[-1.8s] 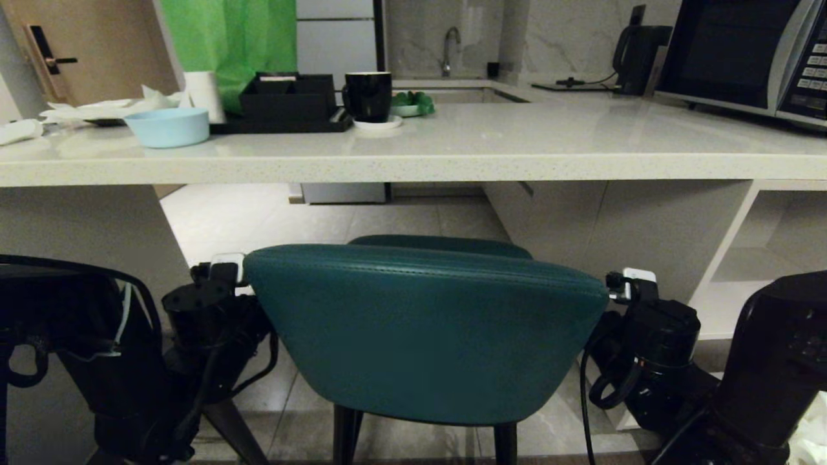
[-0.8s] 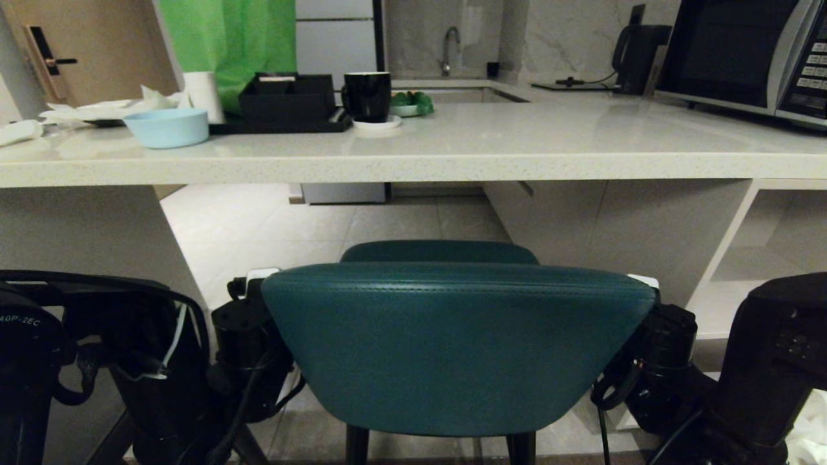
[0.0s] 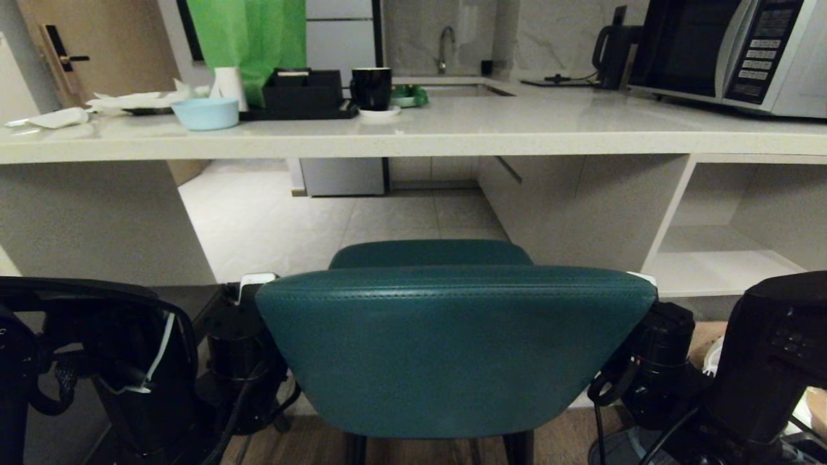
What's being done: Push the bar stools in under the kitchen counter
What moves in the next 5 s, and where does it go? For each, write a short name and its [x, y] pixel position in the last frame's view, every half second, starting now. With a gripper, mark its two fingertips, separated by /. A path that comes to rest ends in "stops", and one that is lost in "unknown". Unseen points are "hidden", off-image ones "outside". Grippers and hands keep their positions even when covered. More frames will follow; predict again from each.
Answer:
teal bar stool: [448, 345] [448, 345] [454, 344] [460, 342] [467, 344] stops
dark gray bar stool: [119, 381] [122, 360] [123, 354] stops
robot's left gripper: [313, 306]/[315, 307] [313, 307]/[316, 307] [314, 305]/[316, 305] [320, 300]/[322, 300] [304, 289]/[306, 289] [256, 255]/[258, 255] [186, 188]/[189, 188] outside outside outside outside
robot's right gripper: [555, 291]/[556, 291] [554, 292]/[555, 292] [554, 291]/[555, 291] [567, 287]/[568, 287] [590, 280]/[591, 280] [623, 247]/[624, 247] [727, 157]/[729, 157] outside outside outside outside

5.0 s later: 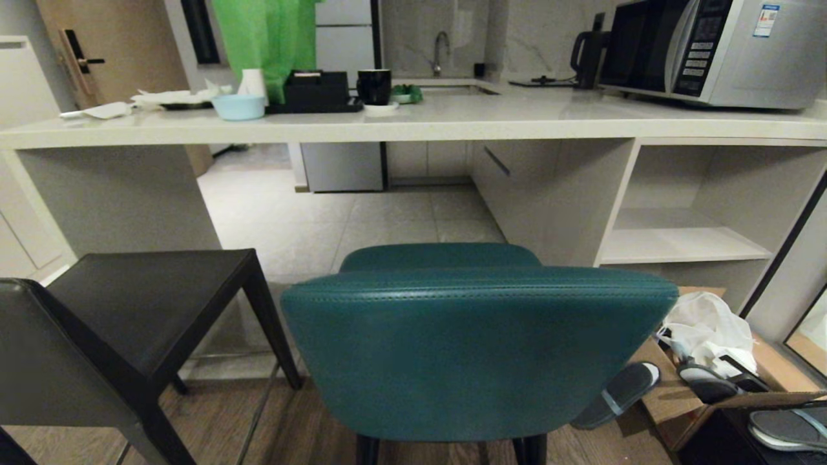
teal bar stool: [468, 347] [468, 347] [468, 347] [463, 334] [480, 323] [509, 314] [553, 312] [606, 314] [659, 315] [682, 317] [697, 319]
dark gray bar stool: [124, 349] [124, 349] [124, 349] [127, 340] [135, 334] [145, 329] [176, 327] [216, 327] [257, 327] [317, 327] [376, 327]

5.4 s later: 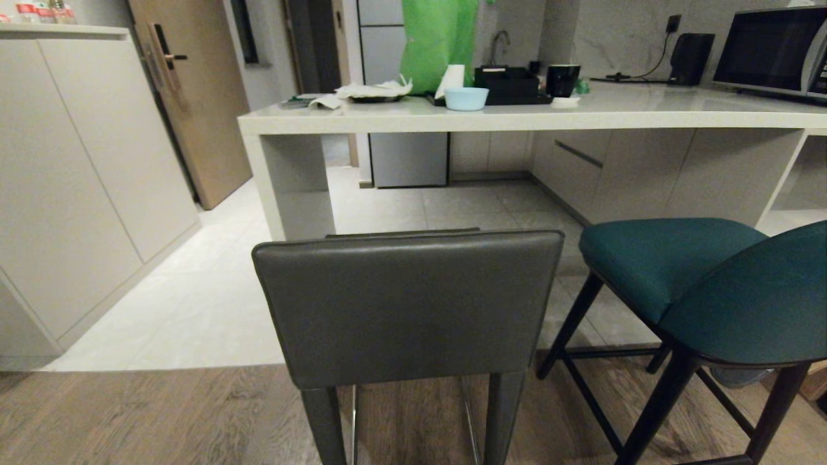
robot's left gripper: outside outside [33, 378]/[36, 379] [215, 277]/[217, 277] [257, 270]/[259, 270] [271, 265]/[273, 266] [273, 271]/[275, 272] [275, 272]/[277, 272] [277, 276]/[279, 277] [285, 272]/[287, 272] [305, 254]/[306, 255]
robot's right gripper: outside outside [815, 275]/[816, 275] [643, 229]/[644, 228] [585, 238]/[586, 238] [555, 234]/[557, 234] [548, 237]/[549, 237] [540, 234]/[542, 234] [528, 208]/[529, 208] [535, 232]/[536, 232] [535, 239]/[536, 238]

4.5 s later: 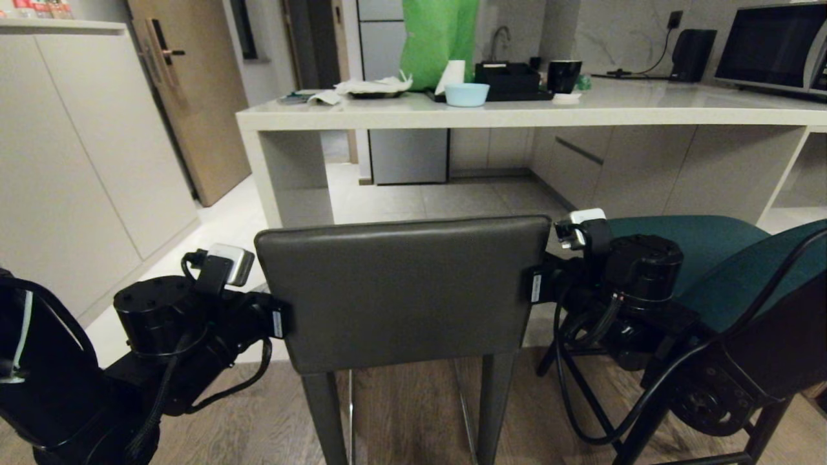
teal bar stool: [704, 319] [704, 319] [706, 321] [712, 329] [720, 341] [720, 339] [720, 336] [720, 336] [723, 341] [728, 349] [751, 373]
dark gray bar stool: [406, 315] [413, 312] [413, 311] [411, 307] [411, 302] [403, 309] [408, 309] [417, 308] [416, 302] [413, 296] [410, 297]
robot's left gripper: [286, 271]/[288, 271] [305, 254]/[307, 255] [299, 262]/[301, 263] [299, 261]/[300, 261] [294, 265]/[296, 266] [296, 296]/[298, 297] [307, 289]/[309, 289] [310, 268]/[312, 268] [305, 266]/[307, 266] [308, 255]/[310, 255] [308, 255]/[310, 256]
robot's right gripper: [536, 233]/[537, 232] [535, 239]/[536, 239] [528, 239]/[529, 239] [526, 236]/[527, 236] [524, 239]/[525, 239] [512, 229]/[513, 229] [516, 248]/[517, 248] [524, 259]/[525, 259] [522, 249]/[523, 249] [518, 239]/[519, 239] [514, 239]/[515, 238]

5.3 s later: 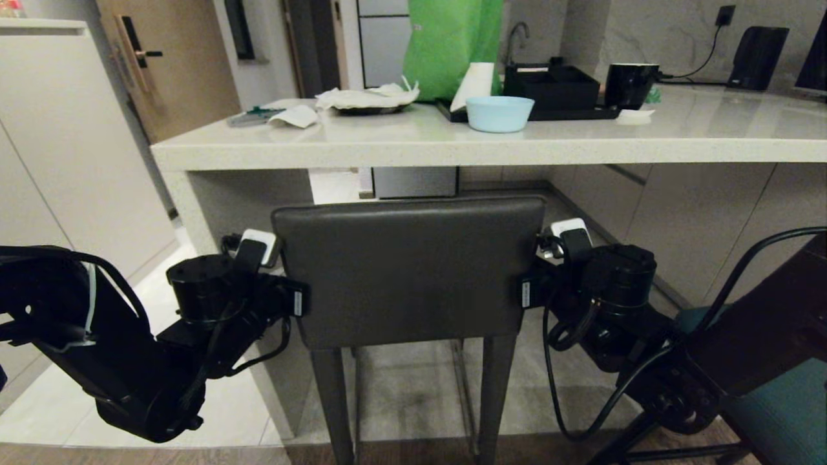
teal bar stool: [762, 385] [768, 398] [769, 399] [769, 399] [769, 399] [769, 399] [769, 399] [767, 397] [763, 393] [751, 378] [733, 356]
dark gray bar stool: [410, 297] [406, 302] [406, 306] [406, 306] [406, 306] [406, 306] [406, 306] [406, 304] [406, 301] [405, 285] [405, 262]
robot's left gripper: [307, 255]/[309, 256] [300, 259]/[302, 259] [268, 240]/[270, 241] [240, 260]/[242, 260] [152, 269]/[154, 269] outside outside outside outside stops
robot's right gripper: [513, 241]/[514, 241] [510, 249]/[511, 248] [552, 242]/[553, 241] [600, 245]/[601, 245] [736, 236]/[738, 236] outside outside outside outside stops

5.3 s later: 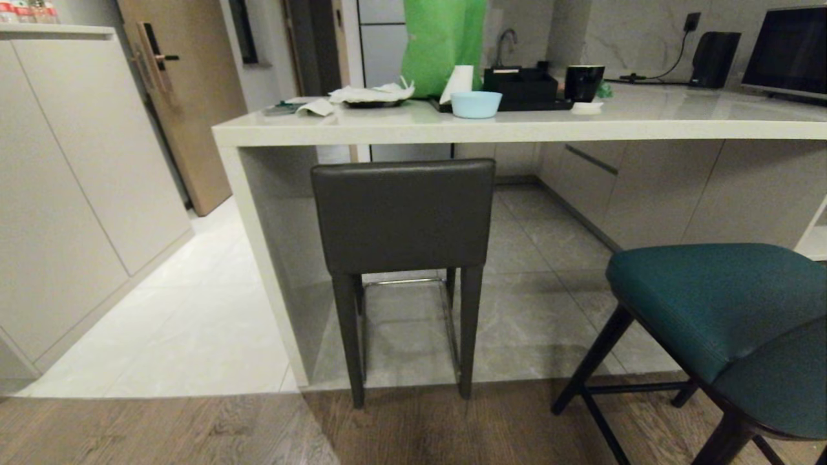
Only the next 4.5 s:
teal bar stool: [724, 344] [718, 338] [705, 340] [688, 343] [666, 344] [633, 345] [593, 346] [513, 348] [426, 349] [426, 350]
dark gray bar stool: [404, 249] [404, 244] [381, 246] [346, 248] [308, 248] [272, 248] [238, 248] [204, 249] [172, 249] [173, 248]

